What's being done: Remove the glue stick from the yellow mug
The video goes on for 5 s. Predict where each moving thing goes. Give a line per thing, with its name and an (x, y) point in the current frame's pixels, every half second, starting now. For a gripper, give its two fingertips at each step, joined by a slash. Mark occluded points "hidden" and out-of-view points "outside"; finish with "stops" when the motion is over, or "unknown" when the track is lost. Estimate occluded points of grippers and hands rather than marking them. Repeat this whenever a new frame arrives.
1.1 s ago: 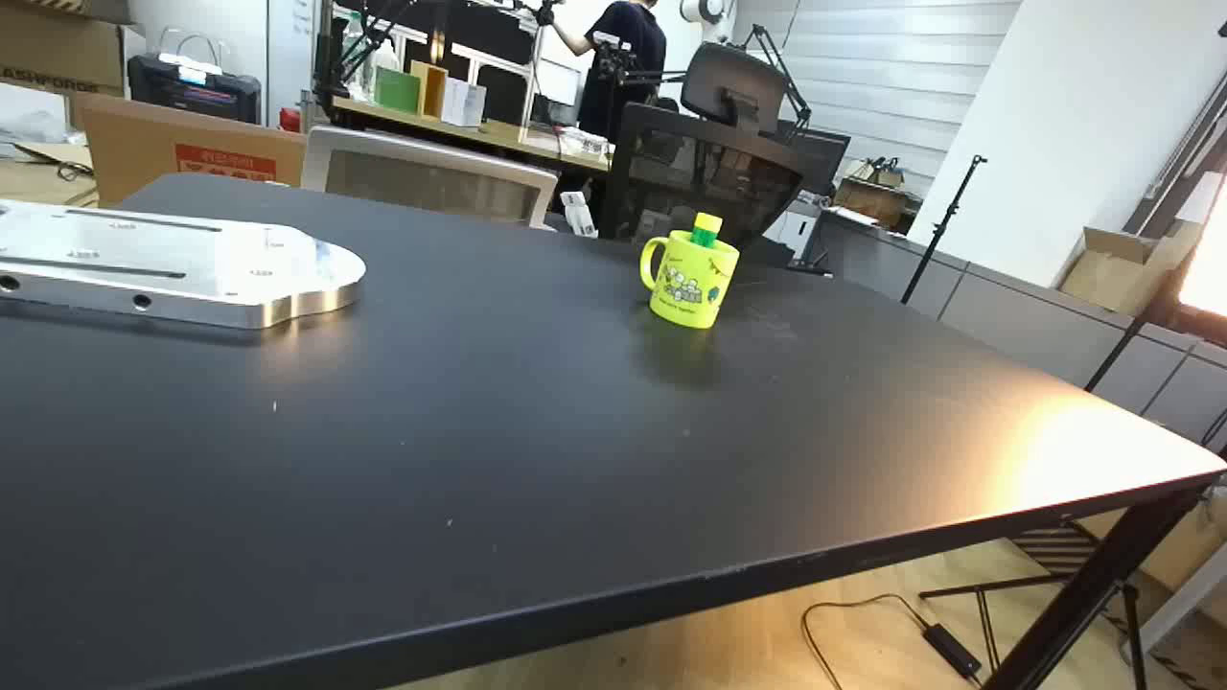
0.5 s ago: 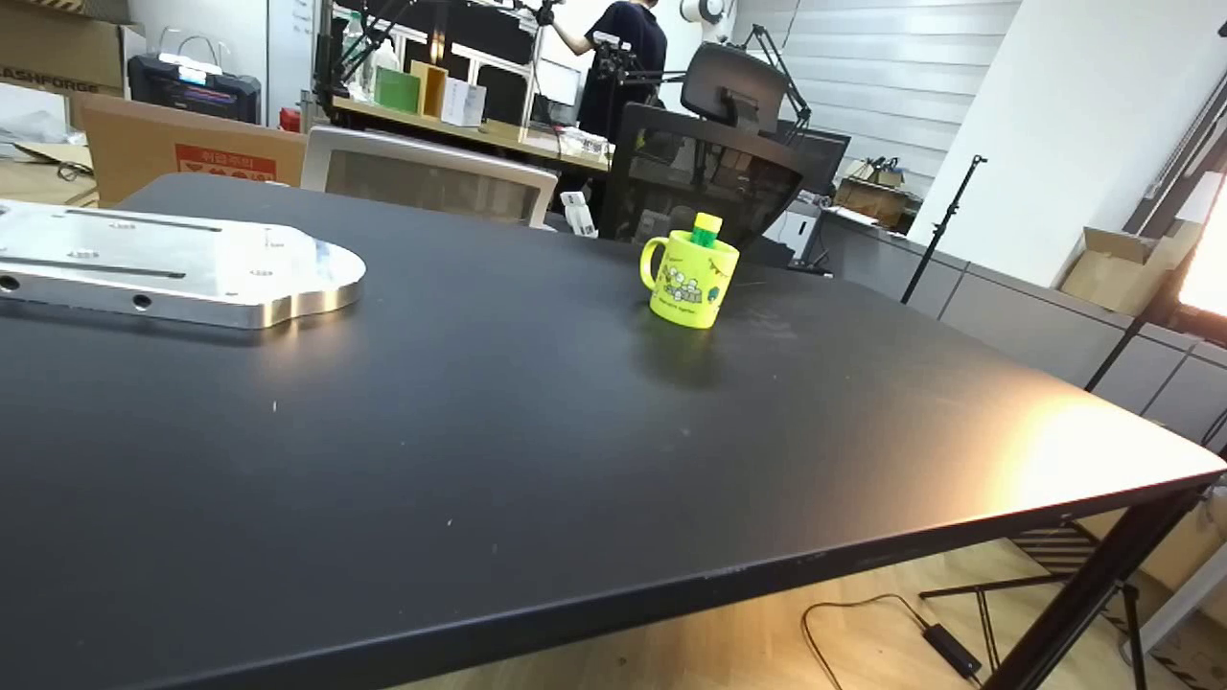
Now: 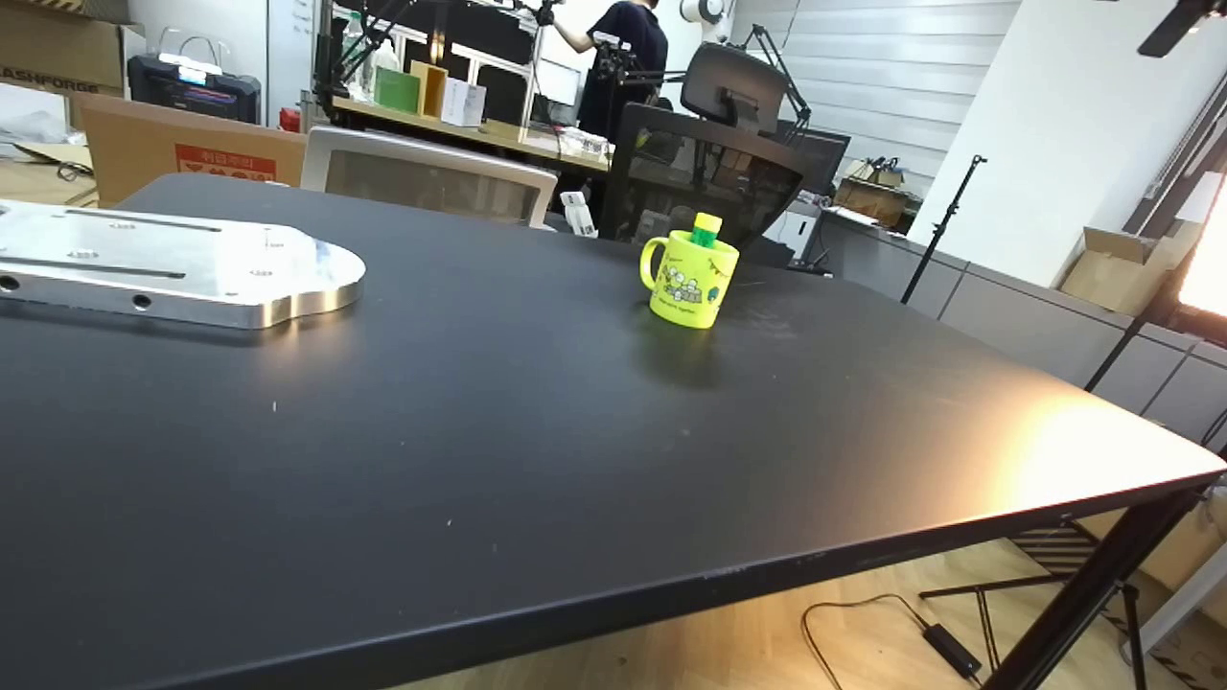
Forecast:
green and yellow glue stick: (694, 266) (694, 266) (694, 266) (694, 266) (694, 266) (694, 266) (694, 266) (694, 266) (694, 266) (695, 266) (703, 220)
black robot gripper: (1102, 0)/(1147, 52) (968, 39)/(1015, 84) (834, 77)/(884, 116) (767, 96)/(818, 132) (718, 125)/(773, 157) (692, 157)/(752, 182) (681, 177)/(742, 199) (679, 196)/(735, 213) (688, 208)/(737, 222) (695, 213)/(741, 231) (710, 174)/(739, 183)

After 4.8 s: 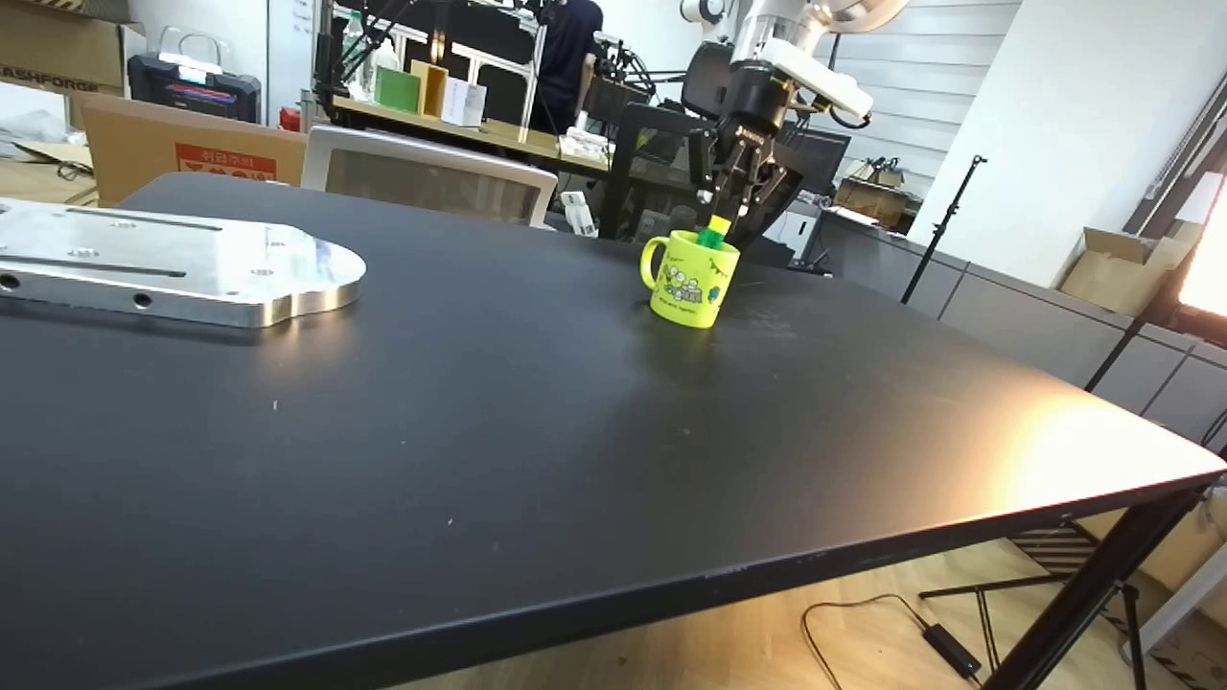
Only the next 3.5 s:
green and yellow glue stick: (698, 266) (711, 150) (777, 132) (848, 193) (875, 279) (883, 313) (877, 332) (872, 333)
black robot gripper: (704, 220)/(732, 228) (721, 105)/(748, 116) (789, 88)/(816, 99) (860, 149)/(887, 158) (882, 237)/(910, 243) (888, 273)/(916, 276) (879, 287)/(909, 293) (867, 278)/(903, 291)

